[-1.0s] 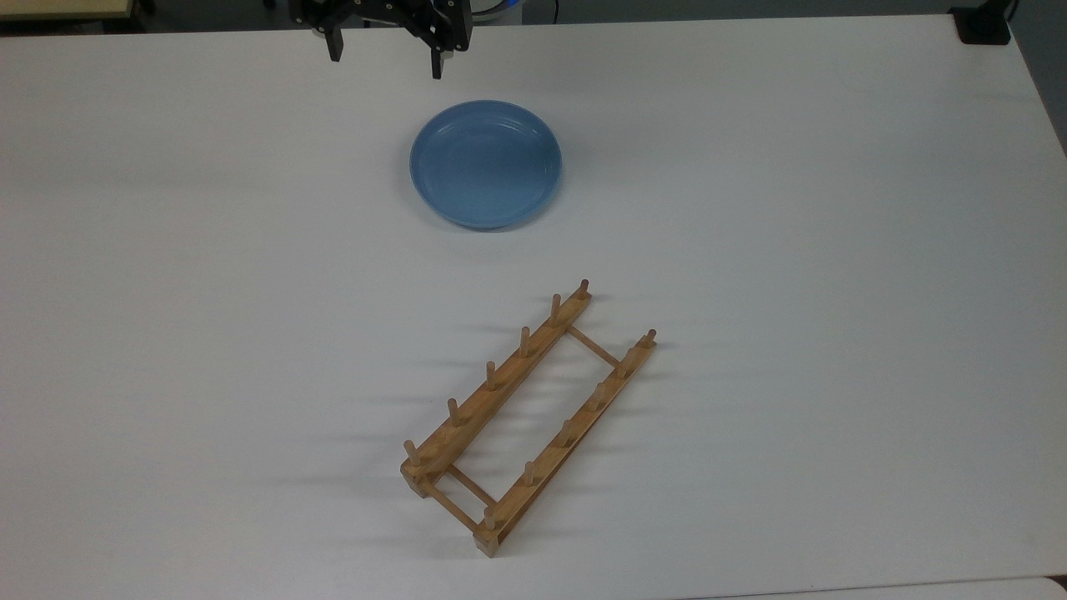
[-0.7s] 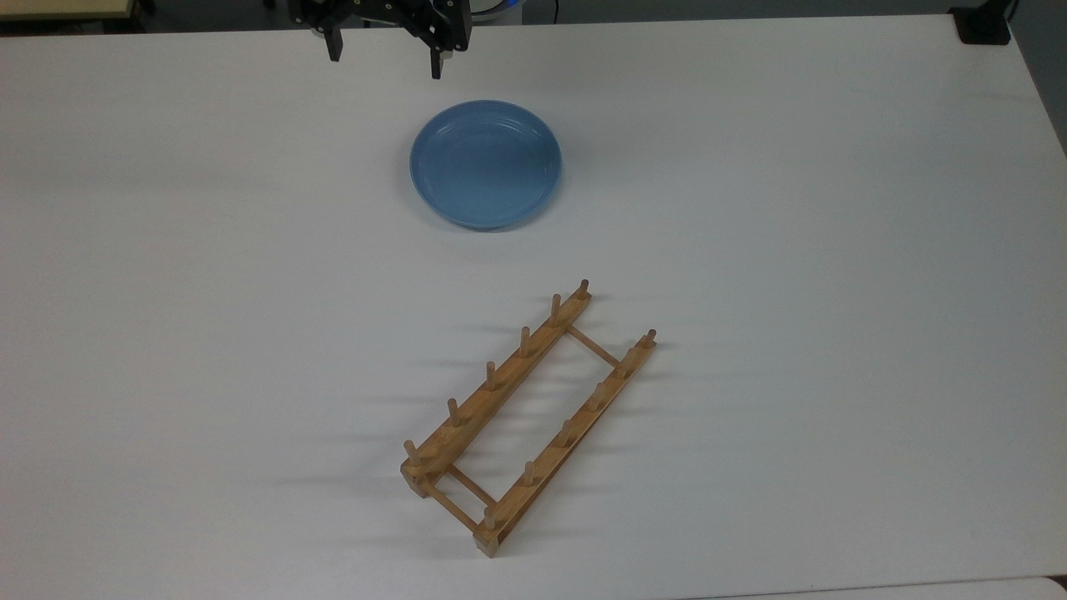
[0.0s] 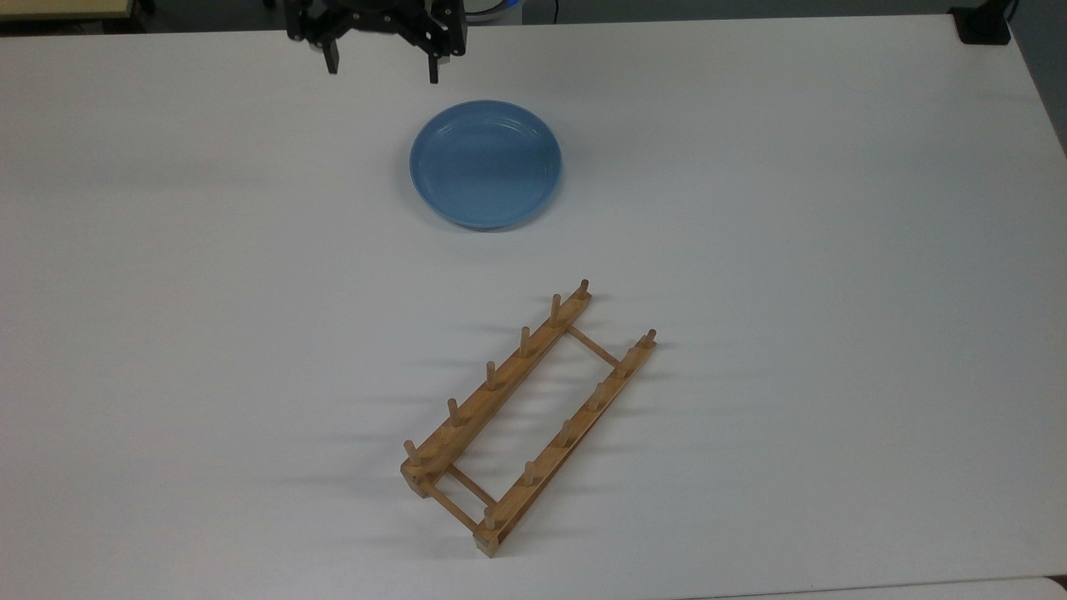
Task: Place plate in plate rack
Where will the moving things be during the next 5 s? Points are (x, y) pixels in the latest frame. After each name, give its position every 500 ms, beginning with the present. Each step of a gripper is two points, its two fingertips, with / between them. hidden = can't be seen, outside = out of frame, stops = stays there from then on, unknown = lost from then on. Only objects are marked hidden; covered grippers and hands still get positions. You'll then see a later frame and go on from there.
blue plate: (485, 163) (485, 163) (485, 163) (475, 165) (467, 171) (465, 205) (502, 224) (537, 287) (534, 344) (530, 369) (542, 375)
gripper: (338, 66)/(430, 76) (320, 147)/(398, 133) (370, 178)/(405, 167) (392, 184)/(412, 177) (393, 189)/(400, 187) (382, 203)/(386, 202) (396, 196)/(401, 196) (423, 234)/(428, 235) (432, 287)/(437, 289) (438, 305)/(443, 307) (458, 316)/(465, 318)

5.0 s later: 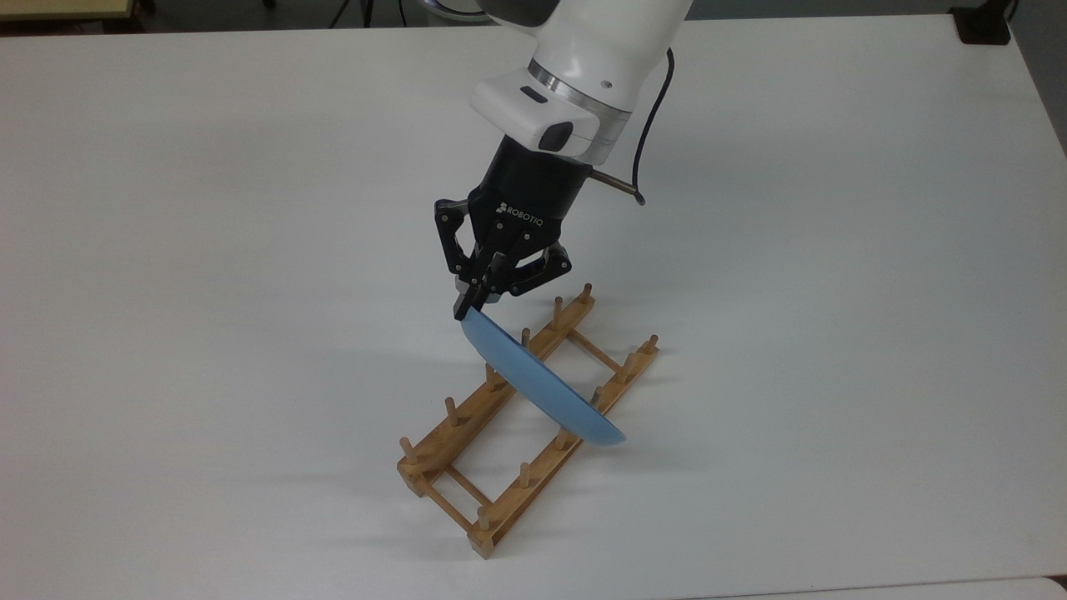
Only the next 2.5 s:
gripper: (458, 316)/(465, 318) (432, 296)/(503, 324) (447, 279)/(536, 314) (462, 209)/(548, 243) (415, 106)/(505, 117) (345, 42)/(438, 45)

